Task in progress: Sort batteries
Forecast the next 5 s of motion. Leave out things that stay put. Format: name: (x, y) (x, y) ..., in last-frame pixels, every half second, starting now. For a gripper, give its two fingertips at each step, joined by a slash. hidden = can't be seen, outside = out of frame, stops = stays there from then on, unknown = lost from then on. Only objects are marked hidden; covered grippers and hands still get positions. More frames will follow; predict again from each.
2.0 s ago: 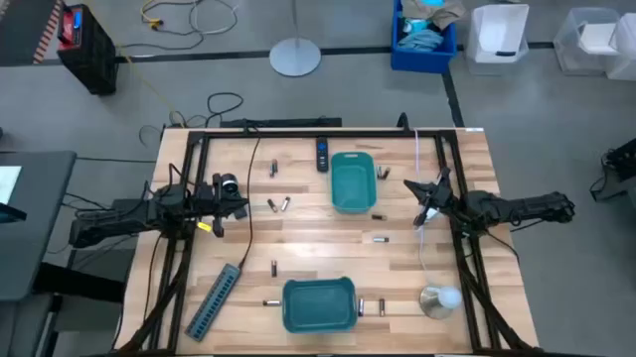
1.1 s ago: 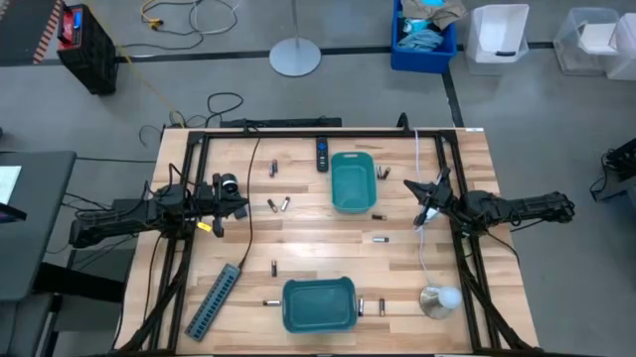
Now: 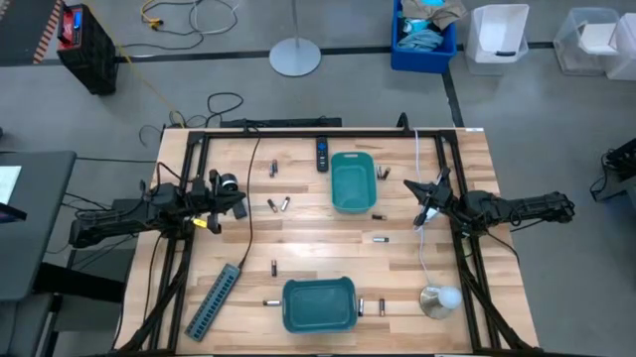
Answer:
robot's left gripper: (246, 194)/(246, 195) (242, 190)/(242, 190) (268, 190)/(268, 190) (287, 194)/(287, 196) (278, 198)/(278, 205) (272, 200)/(270, 211) (274, 200)/(272, 211) (274, 201)/(272, 211) (272, 205)/(271, 212) stops
robot's right gripper: (404, 182)/(404, 182) (404, 182)/(404, 182) (424, 157)/(424, 157) (429, 152)/(429, 152) (403, 158)/(403, 158) (393, 159)/(394, 156) stops

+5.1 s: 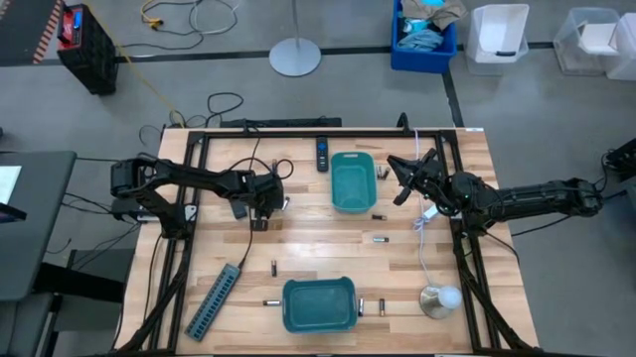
black and copper battery: hidden hidden (299, 193) (314, 202) (315, 249) (311, 282) (311, 296) (316, 301) (321, 294) stops
robot's left gripper: (272, 207)/(271, 210) (277, 204)/(276, 206) (302, 192)/(302, 195) (321, 195)/(321, 198) (317, 251)/(315, 254) (313, 285)/(311, 287) (312, 298)/(310, 301) (313, 294)/(308, 302) (304, 261)/(301, 269) (283, 228)/(283, 236) (281, 222)/(281, 230)
robot's right gripper: (388, 158)/(390, 156) (388, 159)/(389, 156) (388, 158)/(390, 156) (388, 158)/(390, 156) (388, 159)/(390, 156) (388, 158)/(390, 156) (387, 160)/(389, 158) (387, 160)/(389, 158) (376, 182)/(376, 179) (360, 218)/(361, 213) (375, 242)/(376, 230)

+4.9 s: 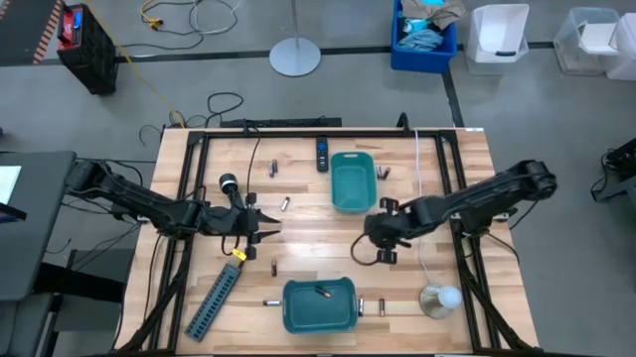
silver battery: hidden hidden hidden hidden hidden hidden (363, 210) (358, 179) (359, 171) stops
robot's left gripper: (281, 222)/(281, 230) (281, 224)/(281, 232) (280, 224)/(280, 232) (280, 224)/(280, 232) (280, 224)/(280, 232) (280, 224)/(280, 232) (280, 224)/(280, 232) (280, 224)/(280, 232) (280, 224)/(280, 232) (280, 216)/(281, 223) (283, 211)/(285, 217)
robot's right gripper: (373, 241)/(374, 230) (380, 244)/(381, 232) (381, 245)/(382, 235) (381, 242)/(381, 238) (378, 240)/(378, 237) (371, 237)/(371, 234) (359, 213)/(360, 210) (358, 181)/(362, 173) (352, 187)/(356, 177) (343, 204)/(345, 194) (337, 223)/(338, 211)

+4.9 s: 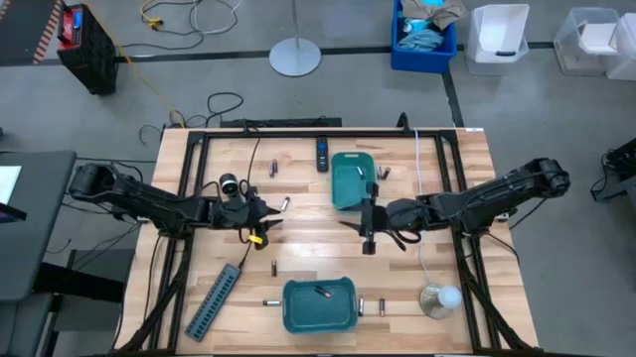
silver battery: (285, 203) (285, 203) (285, 203) (285, 203) (285, 203) (285, 203) (284, 203) (286, 205) (294, 203) (314, 191) (336, 181)
robot's left gripper: (282, 212)/(284, 219) (282, 200)/(285, 206) (277, 194)/(283, 205) (280, 195)/(286, 205) (284, 196)/(291, 205) (283, 199)/(288, 207) (282, 205)/(283, 207) (284, 207)/(285, 209) (294, 205)/(295, 208) (317, 191)/(317, 193) (344, 180)/(345, 182)

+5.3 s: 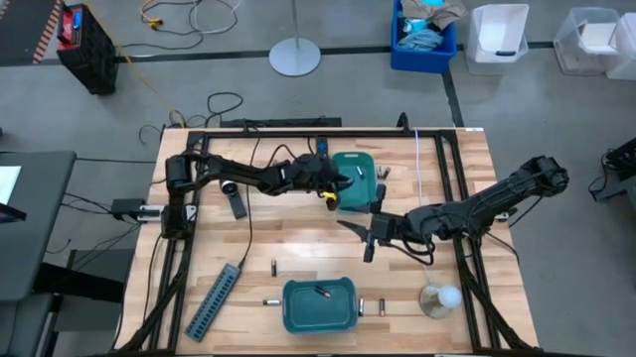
silver battery: (349, 181) (347, 193) (346, 201) stops
black and copper battery: hidden hidden (379, 217) hidden hidden hidden hidden hidden (374, 227) (362, 251) (350, 275)
robot's left gripper: (350, 180)/(352, 185) (342, 177)/(344, 184) (299, 186)/(300, 192) (288, 195)/(289, 201) stops
robot's right gripper: (338, 219)/(341, 207) (343, 216)/(346, 204) (379, 223)/(383, 213) (381, 228)/(385, 214) (382, 225)/(385, 211) (381, 226)/(383, 212) (381, 227)/(382, 220) (380, 226)/(381, 223) (376, 232)/(376, 229) (354, 245)/(354, 242) (353, 276)/(352, 273)

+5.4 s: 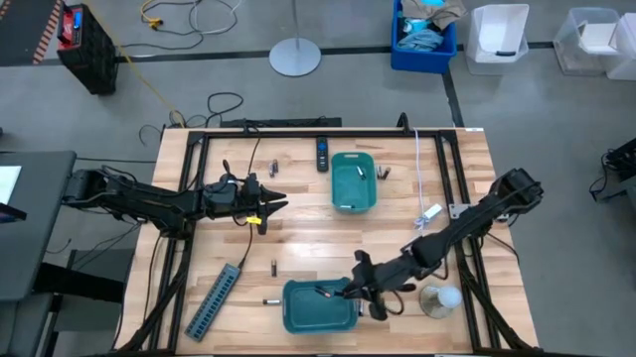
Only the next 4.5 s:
robot's left gripper: (287, 197)/(289, 202) (287, 198)/(289, 204) (287, 203)/(288, 209) (286, 198)/(287, 204) (283, 204)/(284, 210) (276, 244)/(273, 254) (277, 255)/(272, 267) (278, 264)/(272, 274) (276, 266)/(272, 272) (276, 267)/(275, 269)
robot's right gripper: (345, 300)/(344, 296) (341, 309)/(339, 297) (347, 279)/(347, 266) (352, 241)/(354, 229) (349, 232)/(351, 221) stops

